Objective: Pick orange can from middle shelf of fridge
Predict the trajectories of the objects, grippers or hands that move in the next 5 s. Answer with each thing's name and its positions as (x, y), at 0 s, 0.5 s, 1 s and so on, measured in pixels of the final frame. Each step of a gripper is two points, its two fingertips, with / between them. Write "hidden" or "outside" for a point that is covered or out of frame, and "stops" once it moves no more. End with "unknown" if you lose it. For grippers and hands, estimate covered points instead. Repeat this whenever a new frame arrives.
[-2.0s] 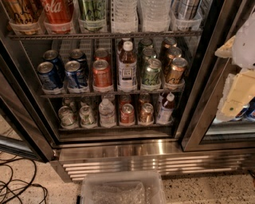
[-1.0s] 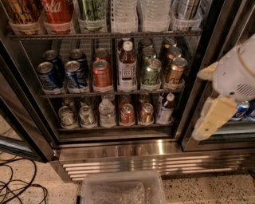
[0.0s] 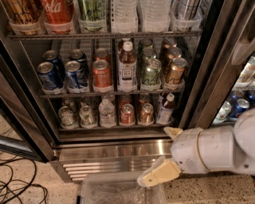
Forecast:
robot gripper with yellow fingers: (141, 182)/(165, 129) (128, 182)/(160, 128) (122, 178)/(160, 127) (121, 167)/(164, 123) (124, 146)/(174, 107) (130, 130)/(180, 96) (135, 126)/(182, 95) (138, 123)/(184, 99) (142, 113)/(184, 96) (145, 107)/(185, 95) (147, 111)/(185, 98)

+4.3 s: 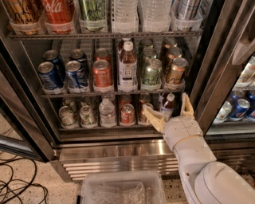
robot gripper with yellow fingers: (145, 106)/(184, 94) (146, 110)/(185, 97) (148, 113)/(186, 100) (149, 114)/(186, 101) (149, 112)/(185, 100) (144, 117)/(194, 100) (142, 115)/(196, 98) (141, 109)/(194, 96) (143, 102)/(186, 96) (150, 95)/(179, 91) (154, 89)/(181, 87)

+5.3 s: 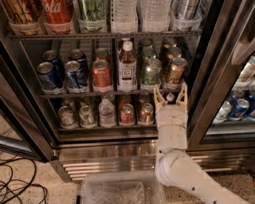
robot gripper with yellow fingers: (156, 86)/(184, 84) (162, 81)/(190, 80) (163, 79)/(190, 78) (162, 78)/(188, 77) (161, 77)/(186, 76) (163, 72)/(187, 72) (164, 68)/(187, 67) (164, 66)/(188, 64) (165, 67)/(187, 66) (163, 66)/(187, 64) (162, 65)/(187, 63)

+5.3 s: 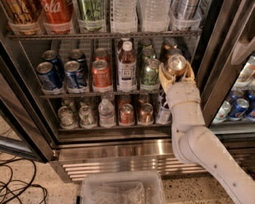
orange LaCroix can: (175, 71) (195, 75) (215, 79) (212, 79) (227, 73) (246, 63) hidden hidden (253, 39) (247, 56) (233, 67)
orange LaCroix can: (171, 63) (173, 68) (175, 73) stops
orange LaCroix can: (167, 53) (169, 57) (171, 62) stops
robot gripper with yellow fingers: (161, 65)/(187, 62) (179, 71)/(209, 65) (197, 76)/(230, 68) (194, 77)/(226, 66) (208, 71)/(240, 61) (234, 60)/(253, 50) outside outside outside (250, 55)/(249, 29) (224, 80)/(224, 41)

